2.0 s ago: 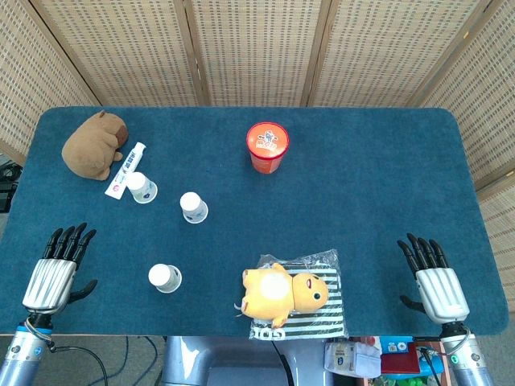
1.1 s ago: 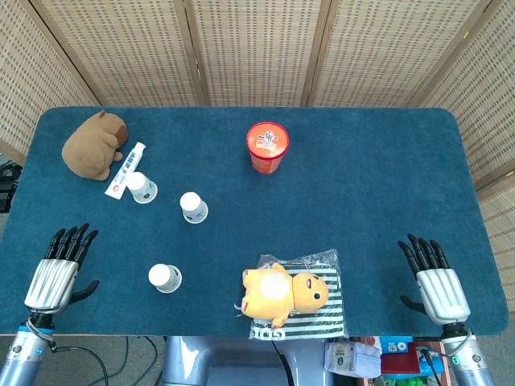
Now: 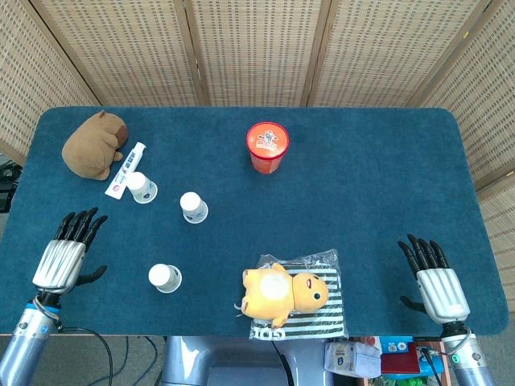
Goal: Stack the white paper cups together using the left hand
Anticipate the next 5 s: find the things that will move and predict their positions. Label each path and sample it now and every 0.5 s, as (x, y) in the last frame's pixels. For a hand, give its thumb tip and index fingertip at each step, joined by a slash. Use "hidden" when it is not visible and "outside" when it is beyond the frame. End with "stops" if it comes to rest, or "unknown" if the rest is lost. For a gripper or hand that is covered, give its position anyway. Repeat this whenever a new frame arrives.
white paper cup: (193, 207) (193, 207) (193, 207) (193, 207) (193, 207) (192, 210) (184, 224) (160, 251) (143, 268) (148, 273) (157, 277)
left robot hand: (105, 267)/(106, 217) (132, 232)/(141, 185) (167, 216)/(179, 175) (178, 217)/(191, 180) (187, 217)/(198, 183) (186, 219)/(195, 188) (174, 235)/(187, 206) (149, 264)/(163, 235) (131, 280)/(145, 253) (137, 284)/(151, 257) (143, 281)/(164, 243)
right robot hand: (402, 297)/(399, 242) (404, 295)/(404, 240) (409, 294)/(410, 237) (414, 290)/(418, 234) (414, 289)/(418, 234) (414, 289)/(418, 233) (411, 290)/(415, 234) (410, 291)/(413, 235) stops

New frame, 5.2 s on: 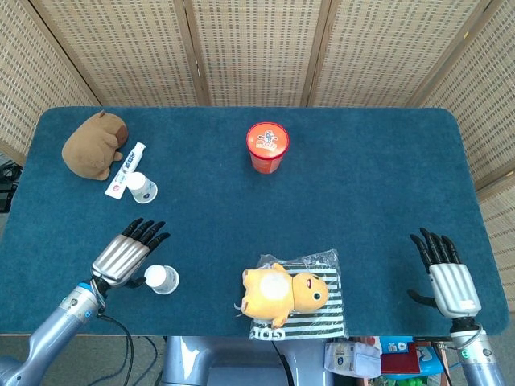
white paper cup: (142, 187) (142, 187) (142, 187) (142, 187) (142, 187) (141, 191) (145, 195) (158, 215) (159, 250) (146, 269) (149, 273)
left robot hand: (146, 279)/(169, 235) (120, 240)/(135, 190) (111, 211)/(117, 162) (120, 202)/(122, 157) (130, 202)/(132, 162) (134, 202)/(136, 169) (139, 204)/(141, 176) (148, 225)/(155, 196) (147, 260)/(160, 230) (133, 279)/(148, 249) (136, 280)/(153, 250)

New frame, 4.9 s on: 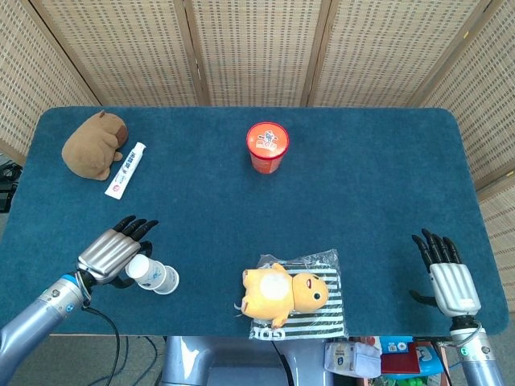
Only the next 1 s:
white paper cup: (146, 272) (160, 278) (160, 278)
left robot hand: (134, 281)/(149, 252) (144, 280)/(167, 241) (137, 265)/(154, 212)

